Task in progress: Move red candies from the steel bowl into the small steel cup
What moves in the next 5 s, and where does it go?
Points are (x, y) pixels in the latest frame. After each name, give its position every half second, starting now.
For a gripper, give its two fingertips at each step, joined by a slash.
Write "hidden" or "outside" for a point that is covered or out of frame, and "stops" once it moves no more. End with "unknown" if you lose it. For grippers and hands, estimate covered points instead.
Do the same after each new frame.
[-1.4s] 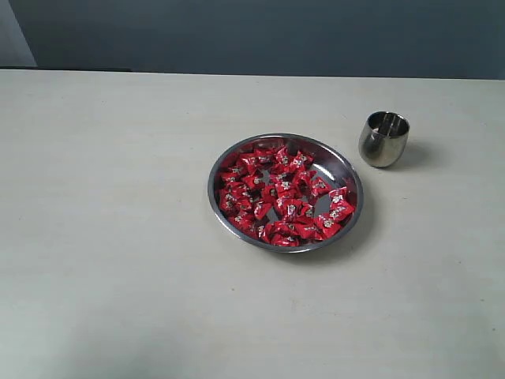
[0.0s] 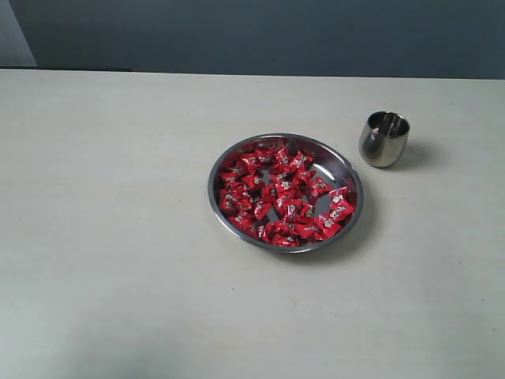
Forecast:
red wrapped candy: (319, 186) (319, 186) (319, 186) (319, 186) (319, 186) (319, 187) (320, 188) (315, 186) (313, 164) (355, 129) (397, 95)
robot's right gripper: outside outside outside (497, 137)/(497, 137) (296, 129)/(314, 125) (310, 186)/(330, 178) (305, 182)/(324, 175) (307, 190)/(321, 185) (314, 159)/(314, 159) (358, 100)/(358, 100) (402, 96)/(402, 96)

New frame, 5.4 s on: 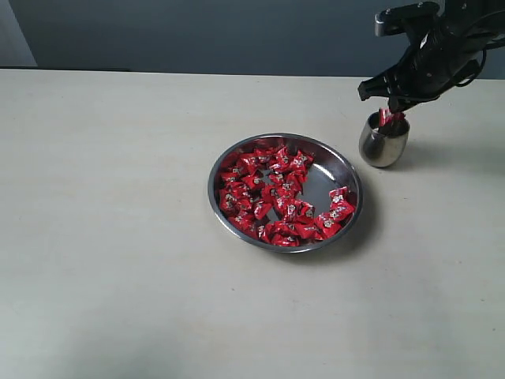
red wrapped candy: (305, 212) (305, 212) (305, 212) (305, 212) (305, 212) (305, 212) (305, 212) (305, 212) (305, 213) (310, 212) (316, 211)
robot's right gripper: (392, 108)/(398, 107) (316, 117)/(331, 114) (287, 165)/(300, 161) (288, 183)/(302, 178) (298, 174)/(298, 174) (290, 154)/(296, 151) (277, 198)/(295, 191) (285, 193)/(286, 192) (284, 206)/(292, 202) (285, 218)/(298, 212) (297, 216)/(311, 208)

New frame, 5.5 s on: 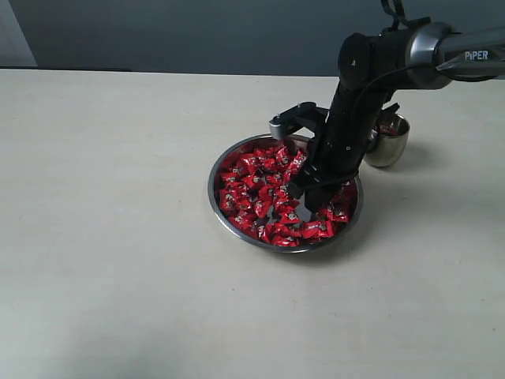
red wrapped candy: (338, 214) (336, 215) (336, 215) (336, 215) (337, 218) (337, 209) (362, 169) (395, 118) hidden hidden hidden
robot's right gripper: (305, 212)/(319, 203) (300, 204)/(313, 196) (311, 211)/(325, 203) (315, 211)/(328, 202) (325, 224)/(339, 215) (328, 221)/(335, 217) (332, 144)/(340, 139) (384, 110)/(394, 107) (383, 107)/(399, 102) (329, 129)/(342, 125) (302, 193)/(321, 186)

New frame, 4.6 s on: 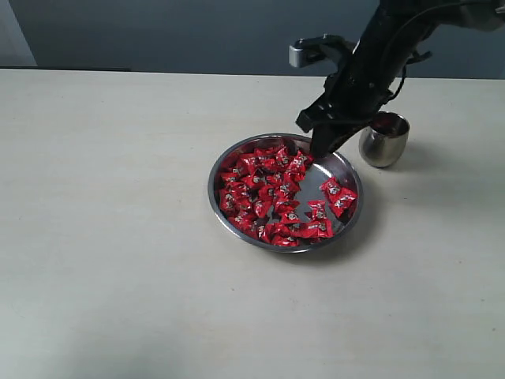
red wrapped candy: (317, 209) (317, 209) (318, 212) (317, 212) (313, 171) (339, 143) (373, 120) hidden hidden hidden hidden
robot's right gripper: (311, 151)/(323, 146) (303, 197)/(322, 190) (304, 214)/(323, 208) (312, 212)/(315, 211) (307, 175)/(310, 174) (374, 102)/(377, 100) (391, 96)/(394, 95) (392, 103)/(396, 102) (307, 140)/(321, 134) (277, 206)/(294, 198) (275, 208)/(292, 199)

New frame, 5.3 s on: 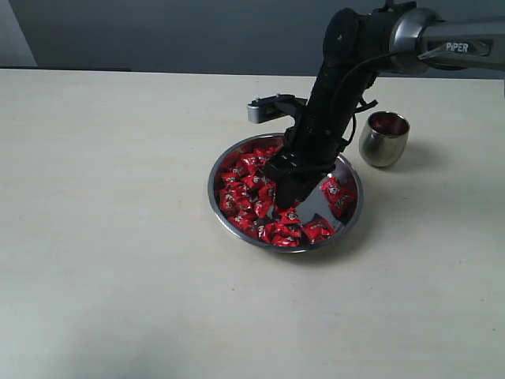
red wrapped candy: (289, 216) (289, 216) (296, 197) (299, 179) (307, 184) (316, 193) (314, 192) (311, 175) (354, 131) (387, 100) (386, 118)
red wrapped candy: (285, 205) (284, 206) (289, 189) (293, 173) (307, 184) (324, 199) stops
robot's right gripper: (275, 209)/(292, 201) (280, 223)/(294, 217) (288, 218)/(288, 218) (298, 170)/(298, 170) (295, 180)/(308, 170) (298, 192)/(311, 182) (302, 193)/(307, 188) (303, 173)/(303, 173) (346, 106)/(347, 106) (381, 89)/(382, 89) (377, 92)/(388, 88)

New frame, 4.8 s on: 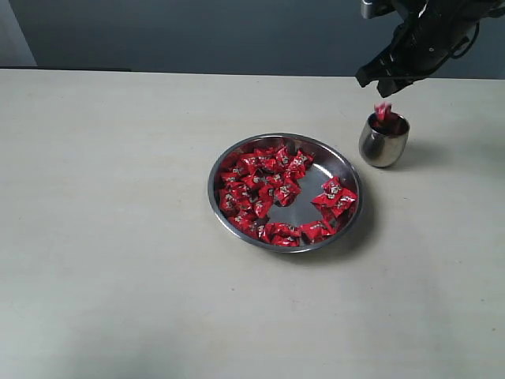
red wrapped candy: (383, 112) (391, 127) stops
red wrapped candy: (324, 201) (324, 201) (323, 200) (320, 199) (318, 198) (335, 175) (358, 145) (381, 116) (385, 126) hidden hidden
robot's right gripper: (378, 91)/(387, 88) (345, 106)/(355, 103) (310, 187)/(324, 177) (313, 198)/(327, 189) (315, 207)/(325, 200) (314, 175)/(314, 175) (372, 114)/(372, 114) (391, 111)/(391, 111) (383, 114)/(398, 112) (301, 132)/(313, 129) (283, 184)/(294, 178)

